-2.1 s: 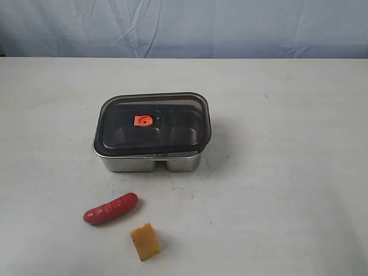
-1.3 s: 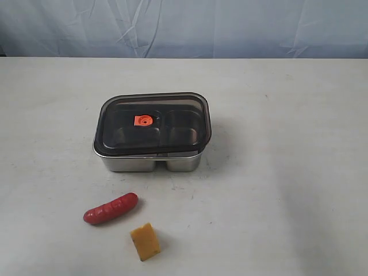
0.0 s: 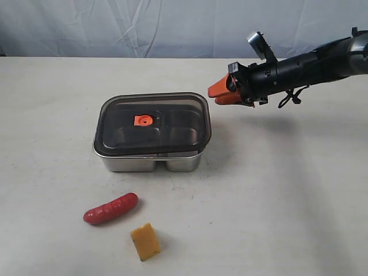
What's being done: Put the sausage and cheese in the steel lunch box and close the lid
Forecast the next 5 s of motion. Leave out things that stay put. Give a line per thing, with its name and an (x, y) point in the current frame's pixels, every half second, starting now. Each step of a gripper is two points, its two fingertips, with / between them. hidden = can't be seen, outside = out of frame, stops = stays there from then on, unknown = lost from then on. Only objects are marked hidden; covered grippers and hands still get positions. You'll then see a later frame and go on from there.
translucent lid with orange valve: (153, 124) (153, 124) (153, 124) (152, 124) (150, 121) (150, 116) (168, 55) (278, 34) (303, 107) (282, 163) (267, 188)
robot's right gripper: (208, 93)/(218, 100) (199, 99)/(209, 107) (194, 101)/(204, 108) (197, 103)/(201, 106) (197, 101)/(199, 103) (197, 90)/(199, 92) (223, 30)/(225, 32) outside (303, 70)/(305, 66) (255, 187)/(255, 186) (223, 225)/(227, 213)

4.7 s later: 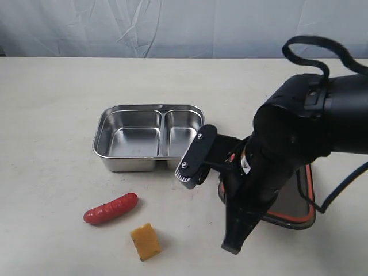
translucent lid with orange valve: (269, 187) (266, 189) (263, 190) stops
red sausage: (111, 209) (111, 209) (111, 209) (111, 209) (111, 209) (111, 209) (111, 209) (111, 209) (104, 206) (100, 188) (123, 121)
robot's left gripper: outside outside outside outside outside (50, 121)/(64, 134) (100, 172)/(108, 200) (109, 198)/(116, 226) (103, 217)/(106, 233) (96, 192)/(100, 209) (128, 111)/(138, 125)
robot's right gripper: (237, 208)/(237, 207) (213, 236)/(226, 207) (184, 165)/(184, 165) (187, 143)/(187, 143) (190, 147)/(190, 147) (197, 149)/(197, 149) (207, 158)/(207, 158) (207, 159)/(207, 159) (208, 158)/(208, 158) (209, 158)/(209, 158) (211, 156)/(211, 156)

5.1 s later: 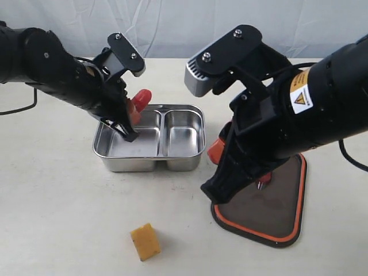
red sausage: (128, 108) (131, 122) (133, 136) (135, 141) stops
yellow cheese block: (145, 241) (145, 241) (145, 241) hidden hidden hidden hidden (145, 248) (182, 152) (187, 124) (183, 127)
robot's left gripper: (130, 108)/(140, 121) (128, 114)/(143, 129) (128, 117)/(129, 117) (76, 102)/(76, 102) (43, 107)/(43, 107) (38, 105)/(39, 105) stops
robot's right gripper: (213, 155)/(213, 155) (220, 154)/(220, 154) (216, 157)/(216, 157) (192, 205)/(203, 197) (126, 245)/(163, 216) (123, 239)/(158, 214) (112, 239)/(147, 216) (121, 246)/(142, 231) (163, 136)/(183, 131) (173, 109)/(192, 104) (168, 117)/(186, 112)

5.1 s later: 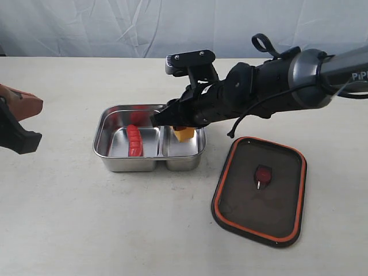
translucent lid with orange valve: (260, 191) (260, 191) (260, 191) (260, 191) (260, 191) (264, 193) (277, 192) (274, 160) (243, 135) (217, 117) (202, 113)
robot's left gripper: (38, 106)/(39, 106) (38, 107)/(38, 107) (38, 111)/(38, 111) (38, 115)/(39, 116) (39, 116)/(40, 116) (40, 117)/(41, 117) (48, 120)/(48, 121) (96, 119)/(115, 119) (135, 114)/(152, 109) (139, 111)/(155, 107) (140, 109)/(156, 106)
robot's right gripper: (168, 118)/(187, 112) (164, 107)/(187, 100) (265, 124)/(296, 121) (276, 159)/(309, 156) (295, 180)/(329, 179) (297, 186)/(323, 185) (308, 185)/(310, 185) (316, 139)/(318, 139) (281, 108)/(282, 108) (256, 99)/(257, 99) (244, 96)/(245, 96)

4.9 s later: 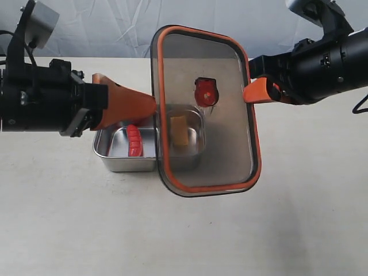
translucent lid with orange valve: (206, 112) (186, 117) (170, 100) (154, 84) (118, 61) (135, 77) (143, 83) (149, 97) (149, 109) (149, 121) (152, 134)
robot's left gripper: (140, 109)/(156, 106) (144, 111)/(159, 108) (144, 108)/(150, 107) (126, 88)/(133, 88) (91, 46)/(99, 53) (112, 73)/(116, 83) (118, 76)/(121, 86) (135, 94)/(136, 104) (143, 106)/(143, 116) (146, 127)/(146, 136) (145, 134)/(147, 162)
robot's right gripper: (245, 95)/(247, 95) (228, 97)/(229, 97) (221, 96)/(223, 96) (219, 83)/(242, 83) (235, 56)/(260, 54) (236, 56)/(261, 54) (235, 61)/(260, 60) (237, 74)/(263, 77) (240, 76)/(265, 78) stops

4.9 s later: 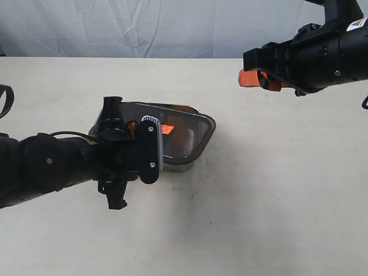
robot's left gripper: (145, 134)/(147, 160) (144, 137)/(147, 167) (143, 141)/(147, 170) (141, 142)/(146, 171) (141, 147)/(148, 176) (133, 127)/(144, 156) (65, 87)/(66, 88) (27, 99)/(27, 99) (30, 99)/(30, 99) stops
robot's right gripper: (240, 77)/(265, 79) (240, 79)/(265, 80) (240, 80)/(265, 81) (240, 80)/(266, 81) (241, 81)/(266, 81) (241, 81)/(267, 82) (255, 136)/(256, 136) (232, 145)/(232, 145) (216, 139)/(216, 139) (218, 132)/(218, 132) (214, 119)/(214, 119)

